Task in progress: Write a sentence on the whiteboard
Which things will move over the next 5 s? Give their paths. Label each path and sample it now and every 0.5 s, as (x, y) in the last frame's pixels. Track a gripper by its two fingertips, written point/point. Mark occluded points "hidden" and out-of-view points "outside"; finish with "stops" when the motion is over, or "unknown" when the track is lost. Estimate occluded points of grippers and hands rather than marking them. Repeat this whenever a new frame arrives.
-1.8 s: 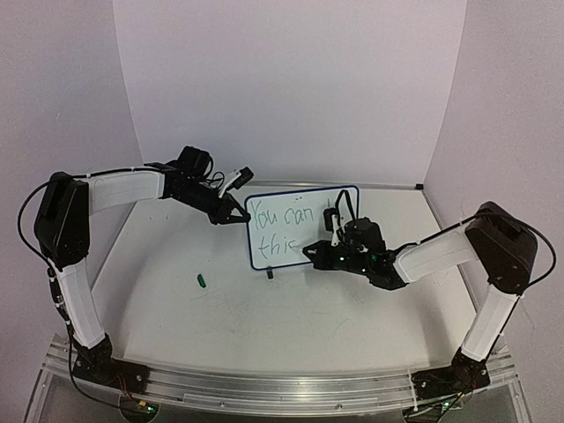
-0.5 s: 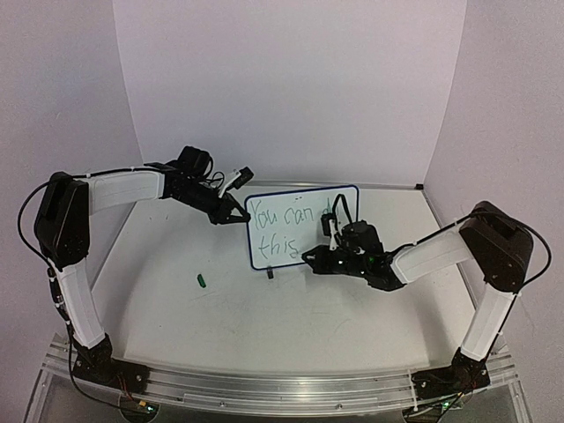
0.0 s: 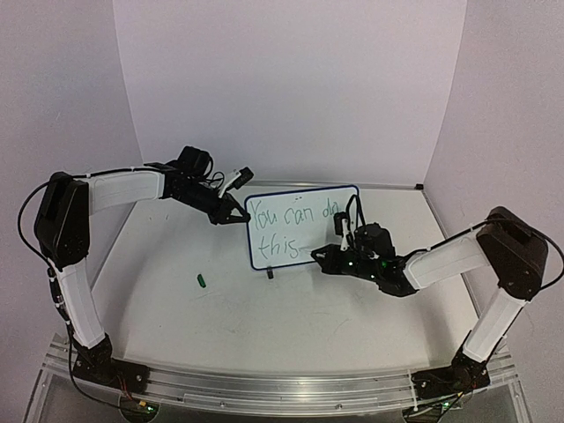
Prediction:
white marker pen: (318, 256) (321, 261) (323, 257) (324, 253) (334, 240) (340, 237) (352, 228) (355, 232) (352, 240) (352, 244) (351, 247)
left gripper: (248, 219)/(250, 216) (248, 219)/(250, 216) (248, 219)/(250, 216) (248, 219)/(250, 216) (244, 221)/(247, 218) (242, 226)/(245, 222) (231, 209)/(235, 206) (215, 230)/(222, 227) (198, 261)/(213, 260) (195, 271)/(210, 270) (194, 276)/(208, 275)
right gripper: (311, 256)/(313, 251) (313, 261)/(315, 256) (315, 256)/(317, 252) (316, 252)/(318, 248) (326, 239)/(328, 234) (332, 235)/(335, 231) (344, 227)/(346, 223) (347, 232)/(349, 227) (345, 240)/(347, 235) (344, 244)/(346, 239) (343, 247)/(345, 242)

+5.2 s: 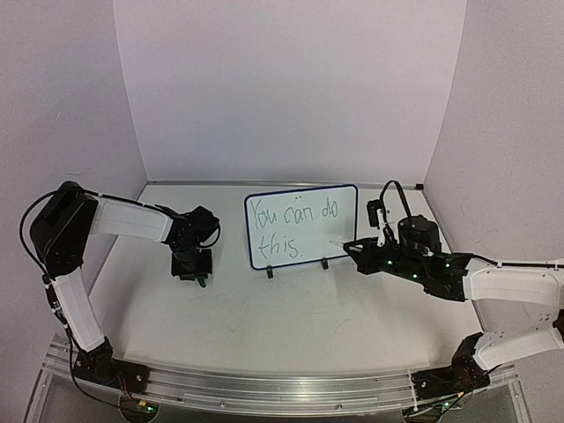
white marker pen: (351, 248) (350, 248) (342, 251) (319, 258) (269, 273) (253, 277) (249, 273) stops
green marker cap: (201, 280) (199, 282) (201, 280) (209, 274) (225, 259) (232, 255) stops
left gripper: (194, 278)/(207, 278) (195, 281)/(203, 280) (199, 279)/(204, 278) (207, 273)/(212, 271) (224, 260)/(228, 255) (230, 256)/(233, 251) stops
right gripper: (343, 248)/(345, 243) (342, 249)/(344, 244) (335, 252)/(337, 247) (312, 259)/(314, 254) (263, 273)/(267, 268) (247, 277)/(251, 272) (245, 273)/(249, 269) stops

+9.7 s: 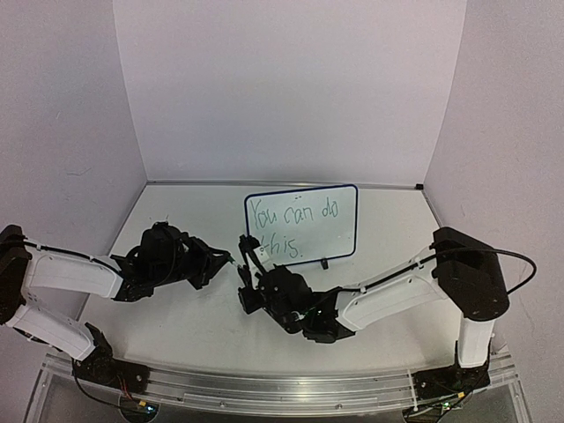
white marker pen: (241, 271) (236, 265) (230, 257) (230, 249) (256, 244) (263, 234) (279, 234) (276, 240) (273, 245) stops
green marker cap: (229, 258) (227, 253) (222, 245) (221, 235) (248, 232) (243, 222) (253, 234) (249, 242) (245, 250) stops
left gripper: (227, 258)/(230, 254) (224, 253)/(227, 248) (220, 246)/(222, 240) (222, 244)/(225, 239) (231, 254)/(234, 247) (234, 234)/(234, 231) (241, 242)/(241, 237) (242, 247)/(242, 242) (243, 252)/(243, 247) stops
right gripper: (237, 270)/(241, 266) (233, 263)/(237, 260) (227, 255)/(231, 252) (226, 248)/(231, 245) (253, 242)/(257, 240) (256, 234)/(258, 229) (271, 236)/(272, 232) (268, 242)/(269, 238) (265, 248)/(266, 244) stops

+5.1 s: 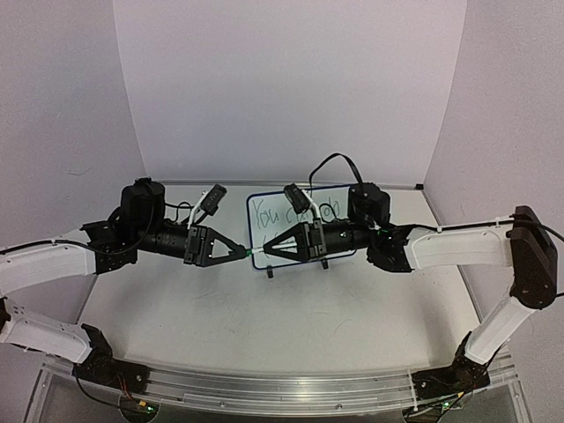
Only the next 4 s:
white marker pen: (271, 248) (272, 246) (272, 245) (271, 249) (253, 258) (175, 254) (168, 258) (156, 258) (155, 258)
green marker cap: (243, 253) (243, 252) (244, 251) (243, 254) (224, 264) (160, 261) (166, 271) (151, 272) (150, 272)
left gripper: (247, 255)/(247, 249) (247, 254)/(247, 249) (248, 253)/(248, 248) (248, 257)/(248, 252) (228, 266)/(228, 261) (167, 260)/(171, 256) (157, 263)/(165, 257) (152, 256)/(159, 251) (132, 230)/(139, 226)
right gripper: (263, 250)/(264, 246) (264, 249)/(264, 245) (265, 249)/(264, 244) (269, 246)/(269, 241) (292, 226)/(292, 221) (345, 222)/(351, 218) (366, 229)/(372, 223) (377, 228)/(383, 223) (408, 217)/(416, 213)

